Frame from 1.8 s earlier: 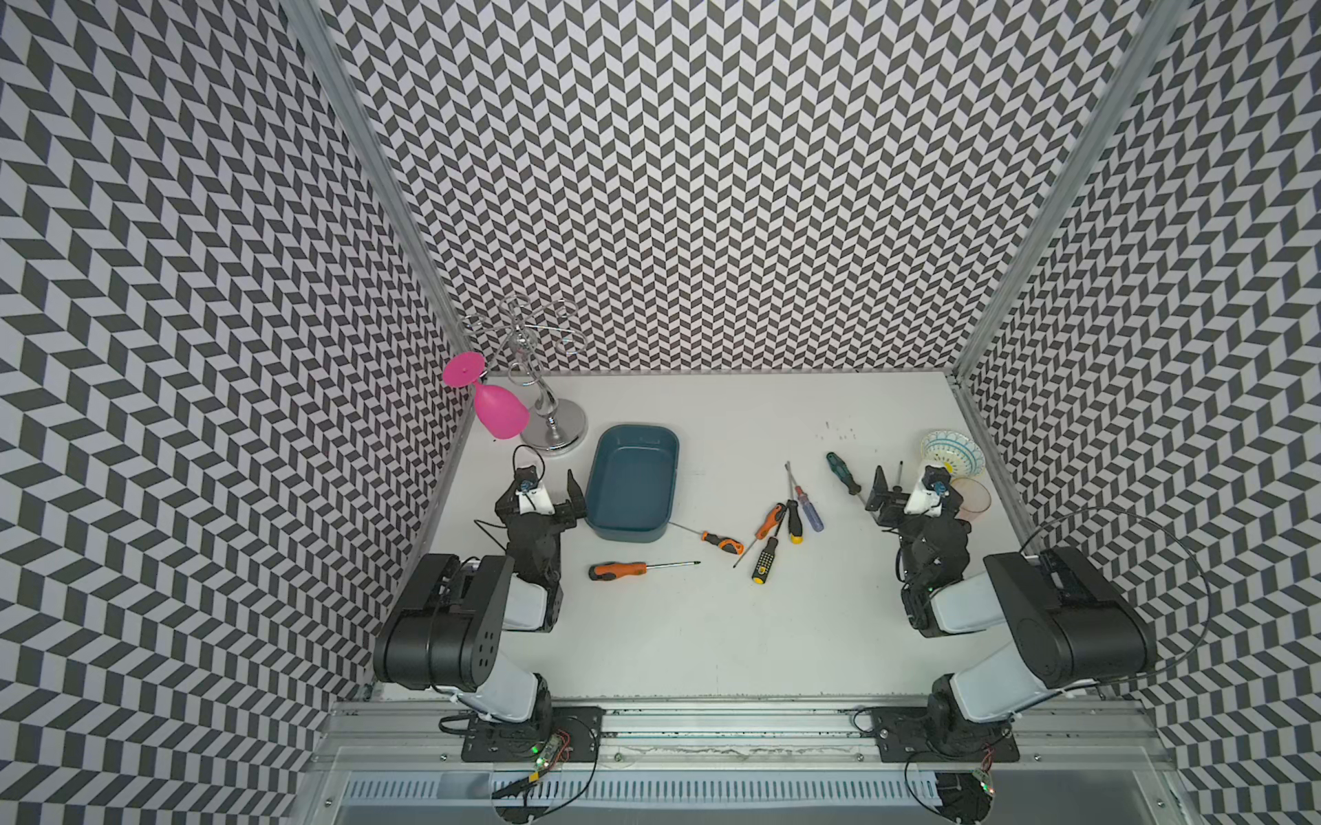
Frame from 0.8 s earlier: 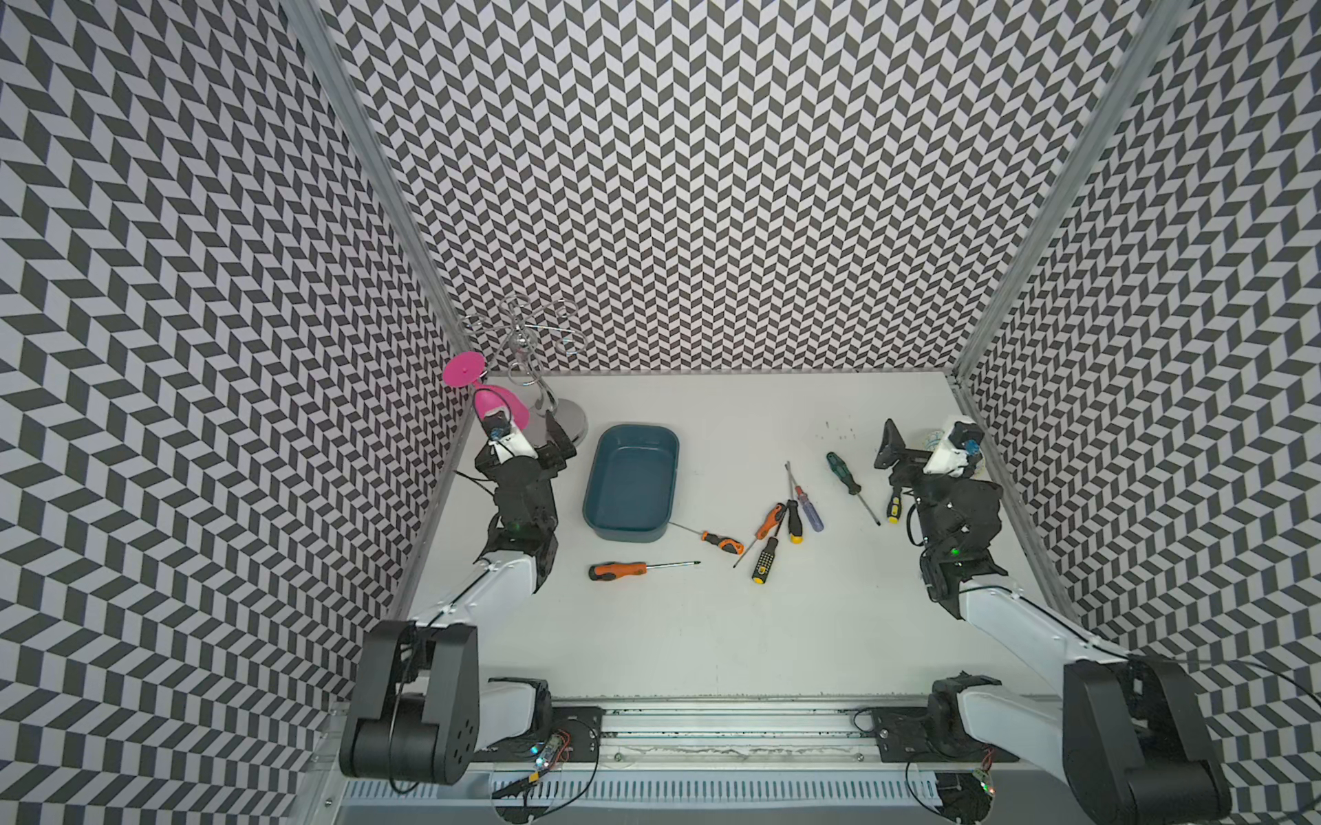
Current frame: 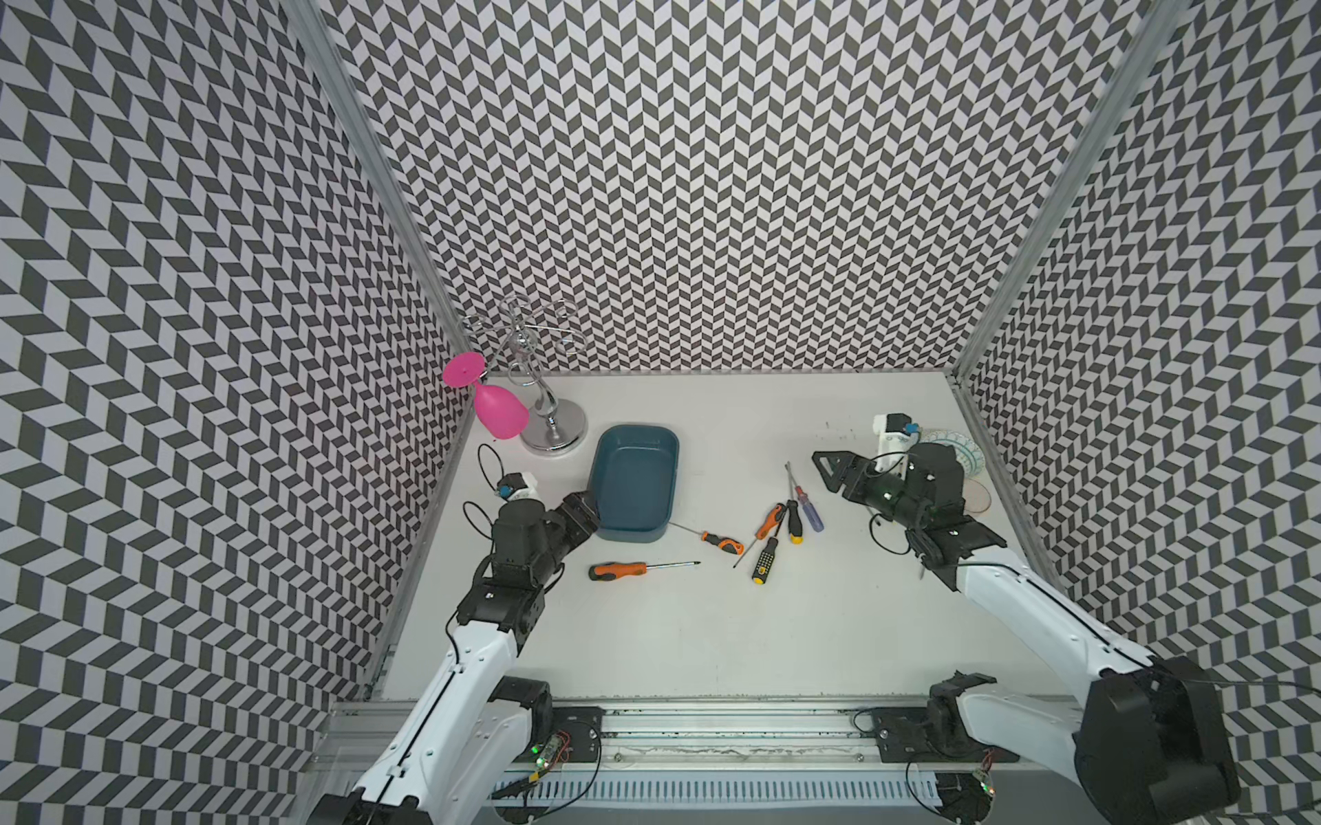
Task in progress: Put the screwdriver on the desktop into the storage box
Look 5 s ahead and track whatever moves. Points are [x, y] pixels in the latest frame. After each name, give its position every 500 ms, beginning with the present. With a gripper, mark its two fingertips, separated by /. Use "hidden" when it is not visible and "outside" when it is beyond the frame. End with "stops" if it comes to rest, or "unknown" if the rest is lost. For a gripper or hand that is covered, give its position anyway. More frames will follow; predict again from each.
long orange and black screwdriver: [640, 569] [640, 569] [640, 569] [640, 562] [643, 558] [656, 562] [672, 542] [688, 515] hidden hidden hidden
robot's left gripper: [569, 513]/[595, 493] [633, 550]/[660, 543] [604, 560]/[646, 546] [599, 559]/[641, 546] [606, 575]/[643, 565] [629, 591]/[657, 589] [663, 598]/[679, 601] [685, 559]/[702, 562] [638, 502]/[654, 502] [645, 500]/[660, 500] [650, 502]/[666, 502]
robot's right gripper: [814, 455]/[839, 464] [792, 535]/[816, 537] [790, 552]/[814, 552] [775, 568]/[799, 565] stops

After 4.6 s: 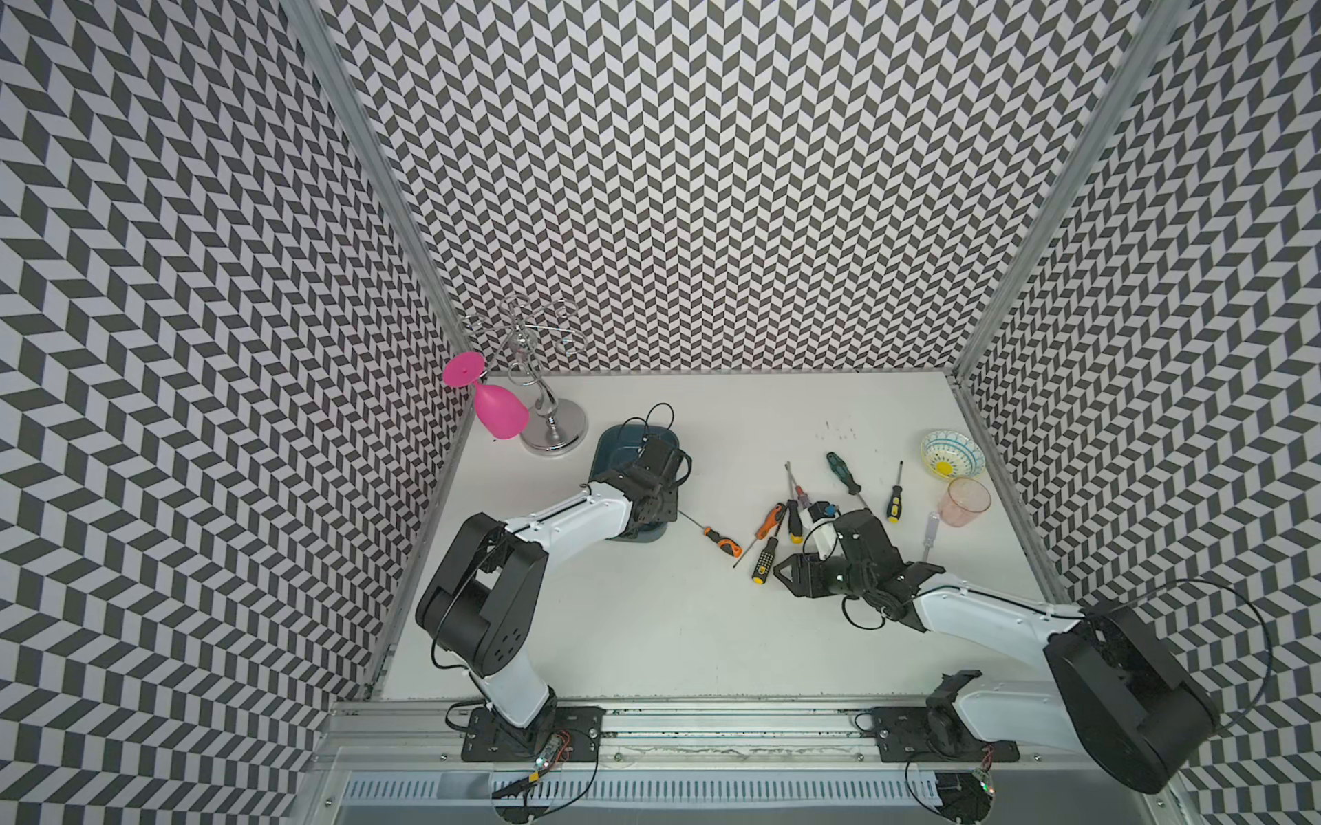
robot's left gripper: [646, 500]/[661, 501] [648, 501]/[668, 502] [642, 489]/[666, 489] [650, 518]/[680, 516] [704, 556]/[736, 556] [726, 548]/[756, 544] [719, 551]/[749, 548] [713, 540]/[749, 534] [719, 526]/[753, 520] [722, 516]/[745, 512] [722, 526]/[744, 525]

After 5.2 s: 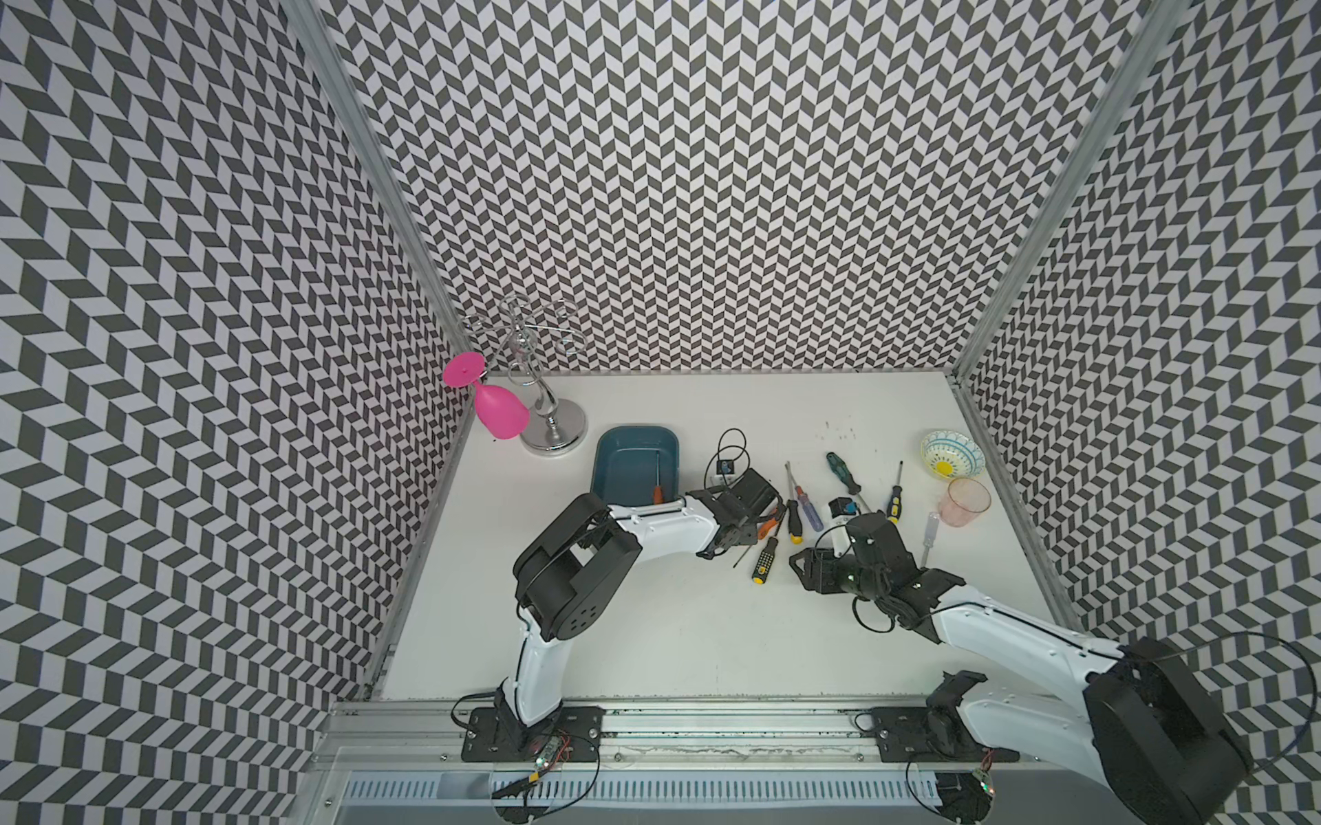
robot's left gripper: [722, 527]/[741, 526] [715, 531]/[728, 532] [675, 491]/[690, 491] [633, 494]/[648, 494] [636, 494]/[649, 495] [637, 501]/[650, 502] [632, 492]/[654, 492] [641, 504]/[671, 505] [678, 531]/[708, 534] [706, 550]/[737, 557] [725, 570]/[757, 580]
robot's right gripper: [790, 561]/[818, 560] [790, 560]/[818, 560] [790, 560]/[818, 559] [790, 560]/[817, 560] [790, 561]/[817, 561] [790, 563]/[817, 563] [790, 563]/[817, 563] [790, 557]/[818, 557] [793, 555]/[821, 555] [796, 554]/[825, 554] [811, 540]/[840, 544]

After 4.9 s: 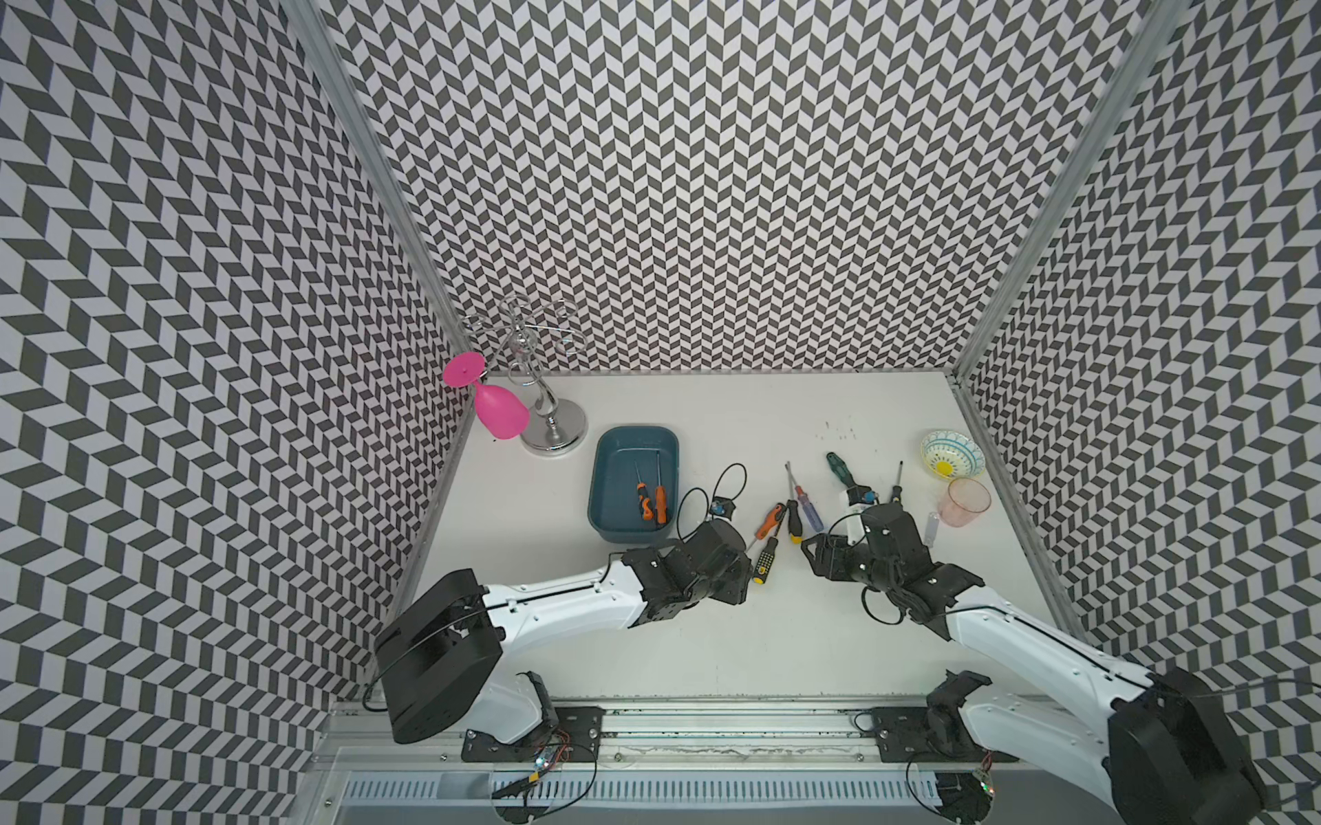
slim orange screwdriver: [762, 532] [762, 532] [756, 530] [721, 524] [702, 535] stops
robot's left gripper: [719, 562]/[751, 571] [753, 576]/[782, 587] [763, 561]/[790, 571] [757, 566]/[777, 574] [758, 567]/[772, 573] [742, 562]/[756, 567] [714, 536]/[729, 539] [646, 506]/[661, 505] [621, 504]/[635, 502] stops

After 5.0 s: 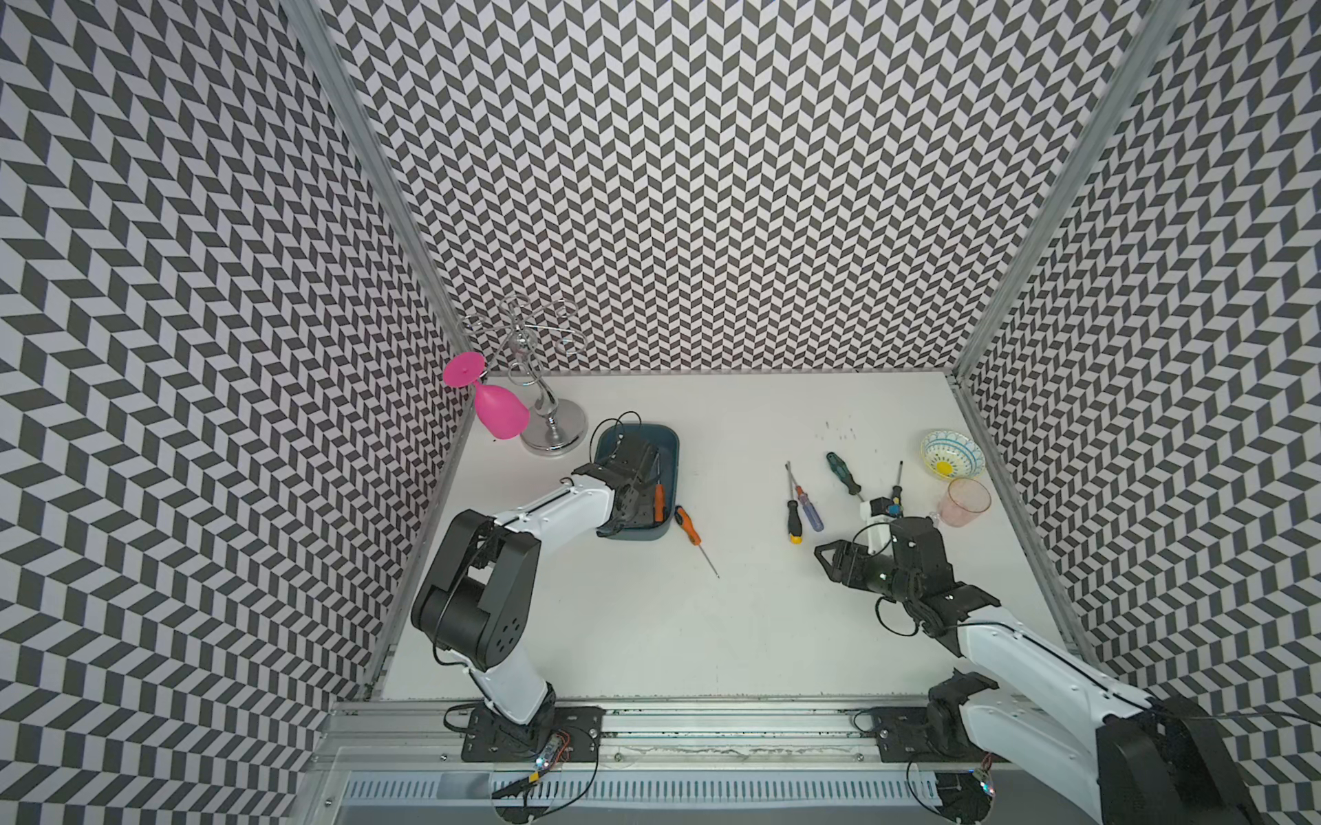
slim orange screwdriver: [698, 538] [698, 538] [698, 538] [698, 538] [698, 538] [698, 538] [698, 538] [698, 538] [698, 538] [703, 541] [724, 549]
robot's left gripper: [619, 513]/[633, 512] [617, 516]/[637, 515] [614, 499]/[637, 497] [619, 499]/[643, 497] [631, 503]/[657, 502] [628, 528]/[654, 524] [623, 534]/[648, 529] [622, 534]/[647, 528] [622, 535]/[647, 529] [622, 536]/[647, 530] [639, 530]/[667, 525]
robot's right gripper: [816, 550]/[842, 556] [816, 550]/[842, 556] [816, 552]/[842, 558] [816, 551]/[842, 558] [813, 554]/[838, 560] [773, 550]/[796, 547] [710, 548]/[733, 540] [685, 541]/[707, 532] [684, 543]/[701, 535] [693, 539]/[701, 536] [724, 548]/[732, 546]

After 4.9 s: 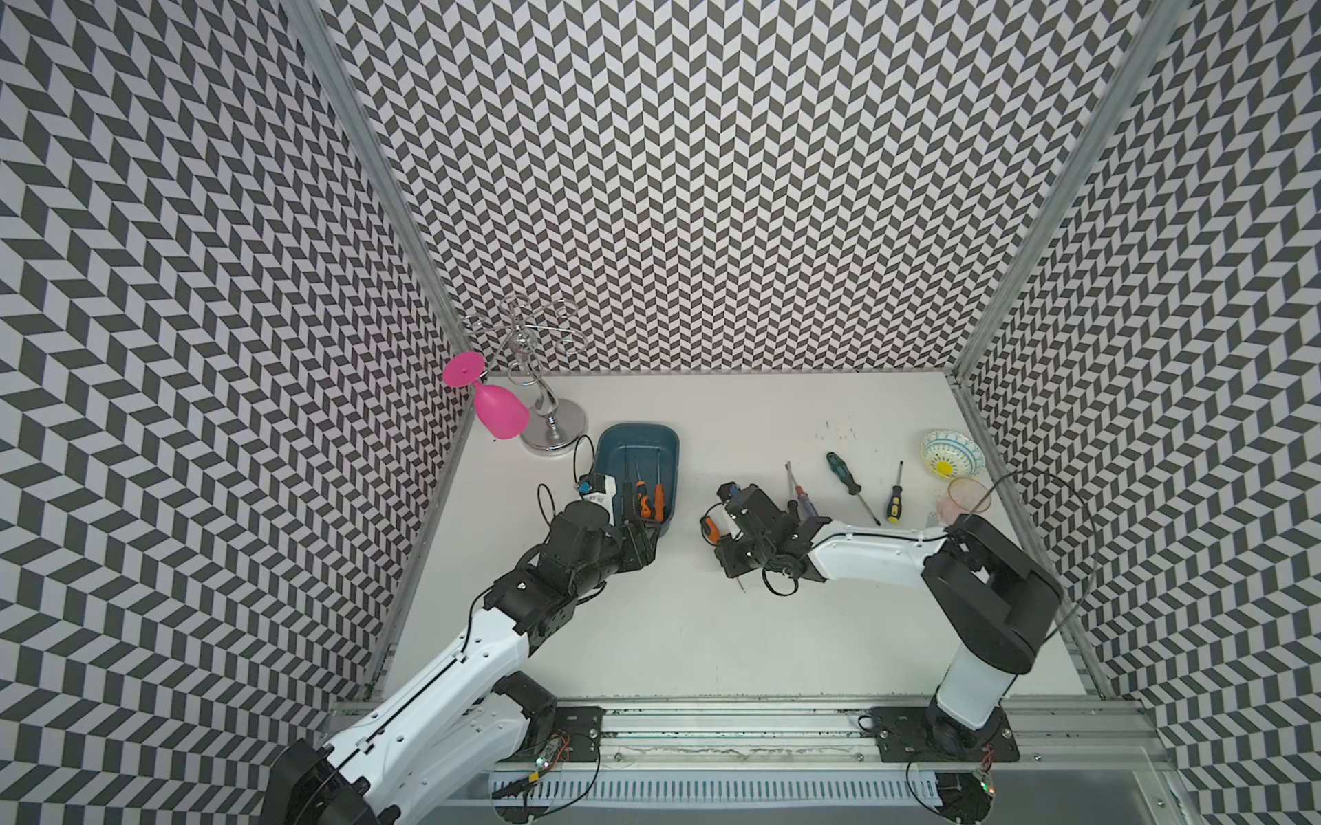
slim orange screwdriver: [722, 551] [730, 540] [738, 531] [744, 527] [738, 513] [710, 487] [665, 466] [640, 460] [631, 467] [623, 480] [618, 488]
robot's left gripper: [632, 532]/[660, 527] [678, 525]/[706, 523] [721, 521]/[744, 522] [742, 517]/[750, 517] [748, 498]/[757, 499] [706, 471]/[717, 471] [666, 455]/[677, 455] [635, 441]/[645, 441] [613, 453]/[623, 453] [611, 466]/[621, 467] [608, 467]/[626, 470]
robot's right gripper: [718, 551]/[726, 548] [733, 538]/[739, 536] [733, 536]/[738, 534] [737, 536]/[742, 533] [742, 535]/[754, 531] [777, 539]/[790, 536] [781, 541]/[795, 540] stops

